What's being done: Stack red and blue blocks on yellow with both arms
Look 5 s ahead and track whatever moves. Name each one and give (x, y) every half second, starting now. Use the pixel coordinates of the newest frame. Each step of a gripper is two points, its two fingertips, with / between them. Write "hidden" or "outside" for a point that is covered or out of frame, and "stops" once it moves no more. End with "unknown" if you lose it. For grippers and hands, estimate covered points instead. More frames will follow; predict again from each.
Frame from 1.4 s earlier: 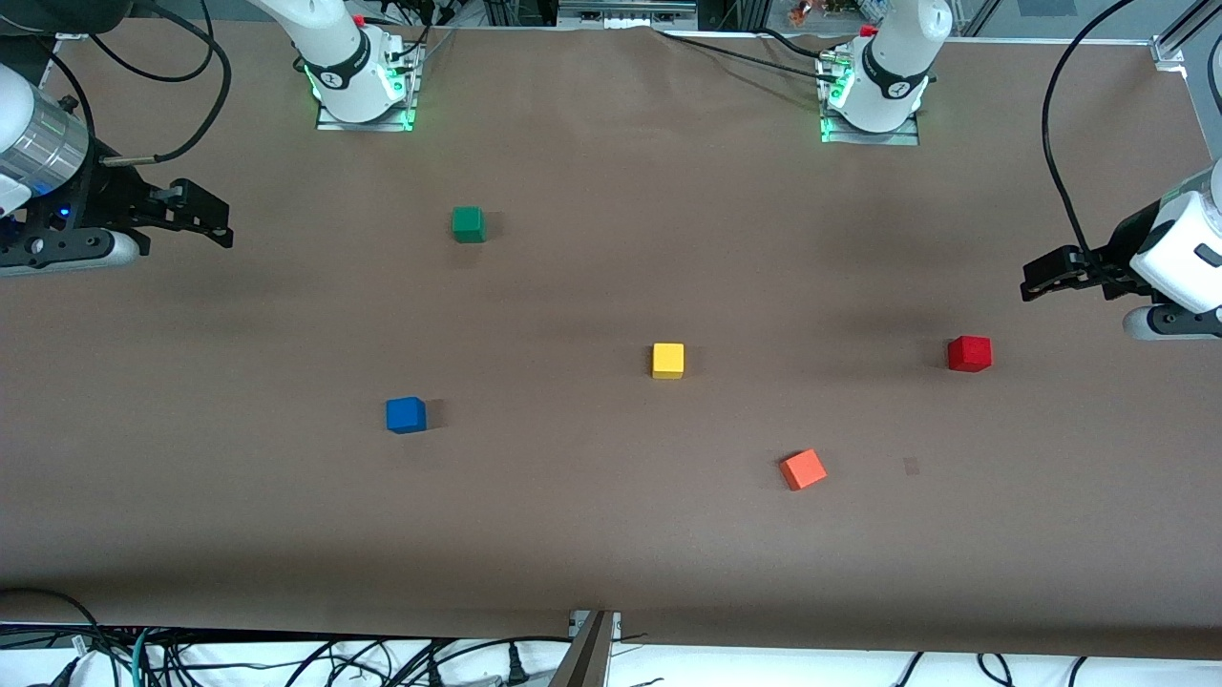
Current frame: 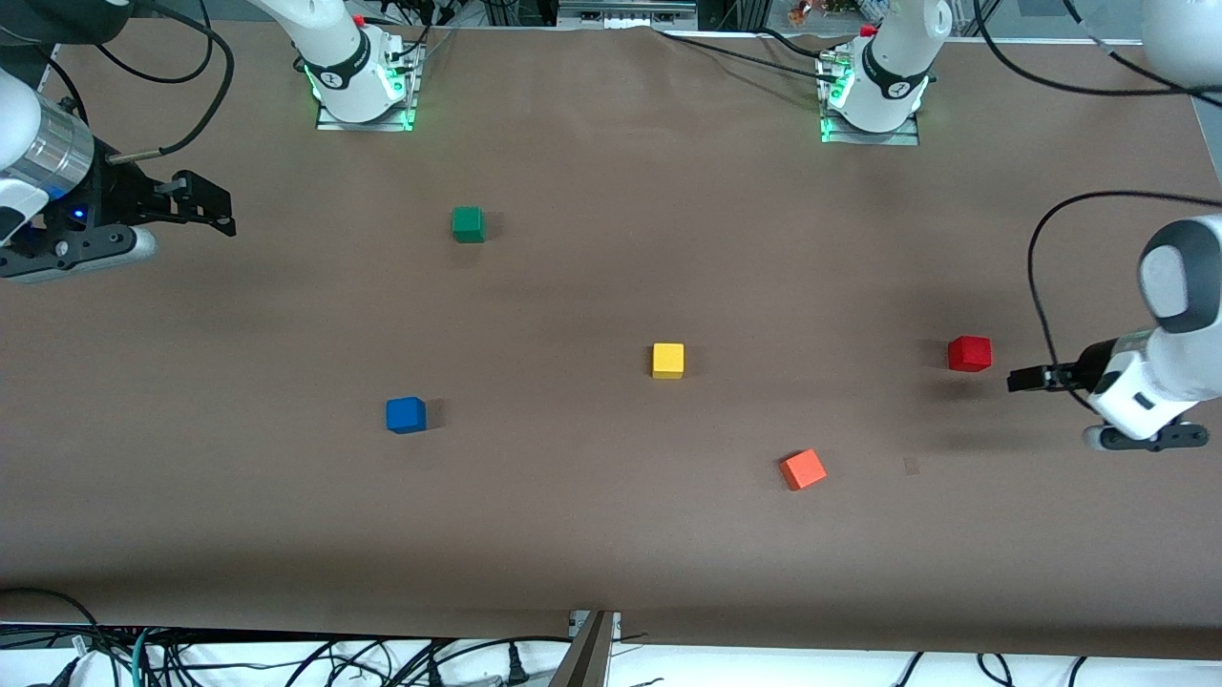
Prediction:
red block: (970, 353) (970, 353) (970, 353) (969, 354) (947, 363) (884, 385) hidden hidden (670, 345) hidden (670, 345)
blue block: (405, 414) (405, 414) (405, 414) (405, 414) (405, 414) (405, 414) (405, 414) (402, 416) (398, 415) (430, 402) (516, 374)
robot's left gripper: (1011, 385)/(1071, 382) (981, 387)/(1034, 389) (969, 367)/(1019, 370) (953, 352)/(1000, 355) (956, 357)/(985, 360) (877, 377)/(908, 386) (724, 355)/(755, 362) (657, 343)/(688, 347) (653, 340)/(684, 344) (678, 351)/(736, 354) (823, 394)/(892, 386)
robot's right gripper: (156, 246)/(230, 231) (177, 269)/(248, 255) (195, 281)/(263, 267) (216, 294)/(282, 280) (253, 329)/(314, 316) (341, 393)/(395, 381) (366, 417)/(417, 404) (378, 421)/(415, 412) (381, 418)/(411, 411) (402, 407)/(435, 404) (524, 356)/(558, 360)

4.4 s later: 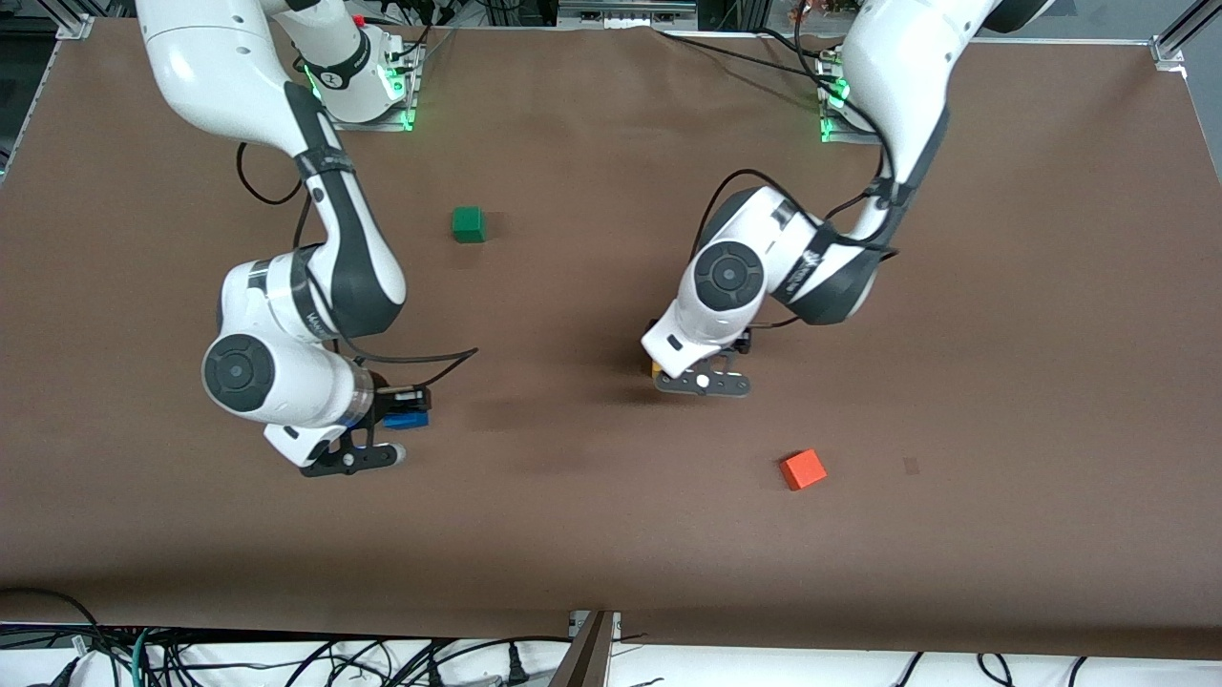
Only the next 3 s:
blue block: (407, 410) (513, 375) hidden hidden hidden (672, 330) (672, 330)
robot's left gripper: (664, 346)/(719, 350) (777, 392)/(844, 384) (985, 373)/(1060, 367) (1038, 336)/(1113, 334) (1019, 298)/(1094, 298) (1016, 297)/(1090, 296) (1026, 301)/(1101, 298)
robot's right gripper: (389, 411)/(421, 407) (493, 373)/(526, 375) (615, 315)/(648, 323) (654, 331)/(685, 338) (656, 327)/(690, 334) (625, 330)/(680, 344) (453, 338)/(516, 355)

